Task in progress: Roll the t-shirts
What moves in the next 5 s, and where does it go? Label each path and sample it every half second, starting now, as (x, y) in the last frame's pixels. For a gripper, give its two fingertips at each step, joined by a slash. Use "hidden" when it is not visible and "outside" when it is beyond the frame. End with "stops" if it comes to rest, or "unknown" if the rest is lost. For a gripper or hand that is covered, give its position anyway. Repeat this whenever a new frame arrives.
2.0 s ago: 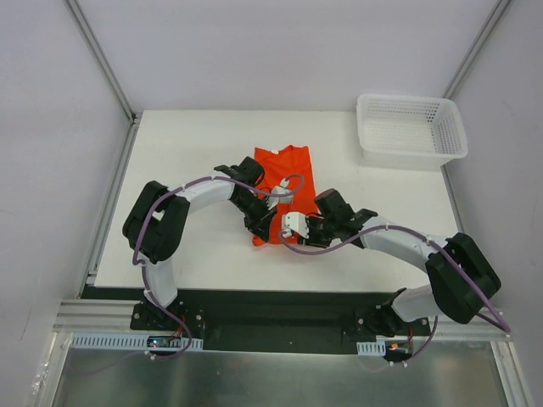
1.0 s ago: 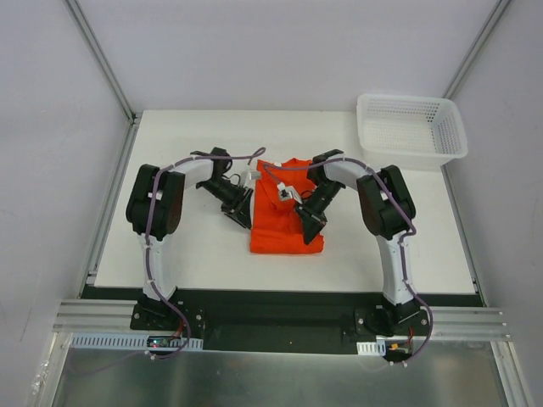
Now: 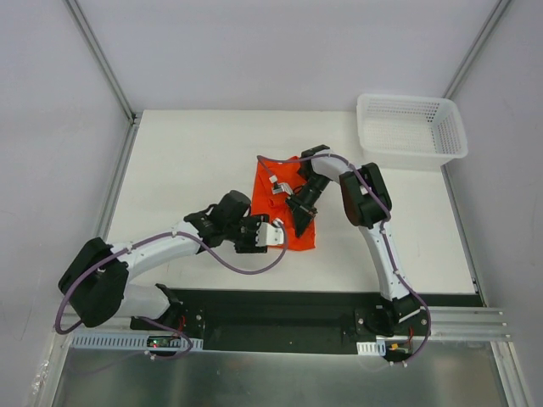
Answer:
robot's left gripper: (260, 230)/(260, 246) (263, 235)/(262, 239) (268, 244)/(268, 245) (271, 239)/(271, 239) (273, 240)/(273, 241) (271, 238)/(271, 239) (273, 234)/(274, 234) (254, 221)/(258, 222) (227, 207)/(236, 216) (259, 228)/(261, 244) (265, 233)/(265, 247)
robot's right gripper: (298, 237)/(298, 236) (297, 236)/(298, 236) (342, 178)/(355, 168) (326, 255)/(331, 226) (313, 258)/(310, 228) (304, 243)/(303, 236) (311, 240)/(311, 239) (307, 235)/(306, 235) stops

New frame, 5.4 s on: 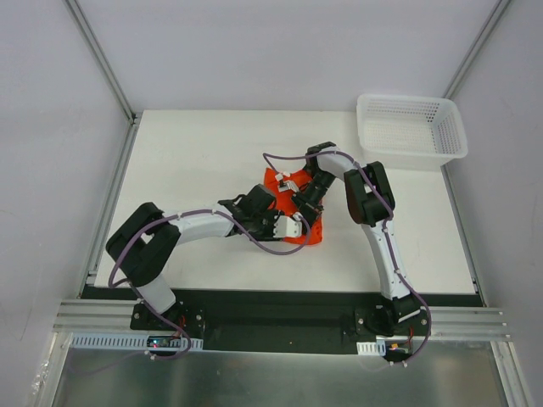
orange t-shirt: (291, 209) (291, 212) (285, 228) (283, 221) (285, 221) (284, 223) (289, 231) (289, 230) (289, 226) (289, 225) (288, 222)
robot's left gripper: (267, 226)/(266, 236) (266, 235)/(266, 236) (261, 257)/(261, 257) (265, 247)/(265, 247) (268, 246)/(268, 246) (265, 242)/(265, 242) (256, 230)/(260, 230) (239, 197)/(246, 207) (260, 232)/(259, 247) (269, 241)/(265, 255) (271, 227)/(267, 245)
robot's right gripper: (304, 234)/(304, 234) (314, 202)/(320, 195) (330, 202)/(342, 181) (317, 263)/(314, 232) (309, 257)/(305, 230) (307, 248)/(306, 241) (312, 249)/(312, 247) (314, 246)/(314, 245) (310, 241)/(311, 241) stops

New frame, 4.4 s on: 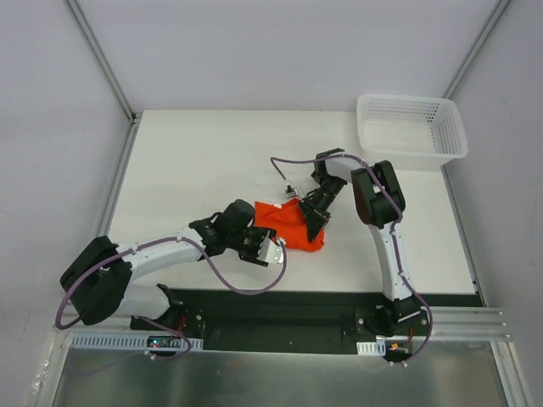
orange t-shirt: (289, 226) (288, 222) (288, 221) (291, 224) (279, 241) (272, 239) (270, 239) (262, 240) (261, 242) (270, 250) (272, 253)
robot's left gripper: (270, 240)/(266, 255) (271, 230)/(267, 246) (269, 230)/(265, 247) (271, 235)/(270, 236) (266, 256)/(266, 257) (264, 252)/(265, 253) (265, 253)/(265, 253) (259, 253)/(259, 253) (252, 251)/(253, 252) (252, 249)/(252, 250) (249, 254)/(250, 255)
robot's right gripper: (310, 241)/(310, 241) (307, 239)/(308, 239) (307, 238)/(307, 238) (301, 227)/(306, 227) (351, 201)/(367, 183) (321, 270)/(318, 240) (305, 264)/(300, 235) (293, 251)/(288, 227) (284, 241)/(283, 239) (297, 246)/(295, 244) (295, 253)/(294, 251)

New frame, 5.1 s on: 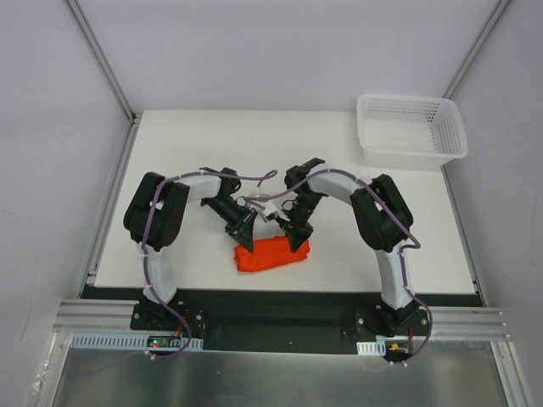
orange t-shirt: (271, 254) (265, 246) (270, 246) (271, 246) (271, 245) (274, 243) (276, 239) (275, 234) (277, 234) stops
robot's left gripper: (247, 252)/(248, 252) (229, 240)/(232, 241) (204, 217)/(212, 230) (251, 238)/(249, 259) (260, 239)/(257, 259) (263, 242)/(259, 261) (265, 239)/(263, 257) (266, 224)/(270, 236) (268, 227)/(272, 232) (270, 230)/(275, 231) (269, 229)/(273, 227)
robot's right gripper: (293, 250)/(292, 249) (287, 245)/(286, 244) (291, 244)/(291, 243) (291, 244)/(291, 243) (291, 244)/(291, 243) (290, 238)/(293, 230) (354, 184)/(373, 162) (319, 259)/(317, 228) (298, 257)/(290, 227) (288, 255)/(279, 227) (285, 250)/(277, 226)

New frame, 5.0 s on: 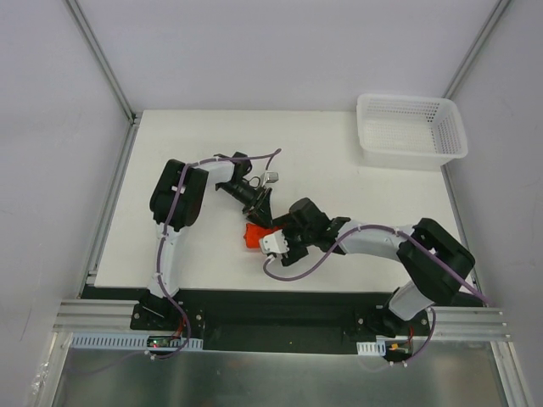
orange t-shirt: (280, 233) (280, 230) (289, 223) (326, 183) (390, 117) (445, 114) (446, 123) (441, 131) (438, 135) (436, 137) hidden
robot's left gripper: (269, 229)/(273, 227) (266, 226)/(270, 223) (236, 189)/(241, 189) (231, 194)/(237, 195) (227, 202)/(233, 204) (221, 212)/(228, 214) (218, 215)/(225, 216) (218, 215)/(225, 217) (221, 217)/(228, 219) (222, 214)/(229, 216) (222, 203)/(231, 206)
robot's right gripper: (285, 250)/(277, 226) (279, 235)/(277, 229) (291, 224)/(290, 219) (312, 195)/(313, 189) (399, 107)/(405, 103) (441, 114)/(446, 112) (441, 122)/(446, 120) (434, 134)/(439, 132) (429, 145)/(433, 142) (418, 145)/(440, 131) (380, 111)/(405, 97)

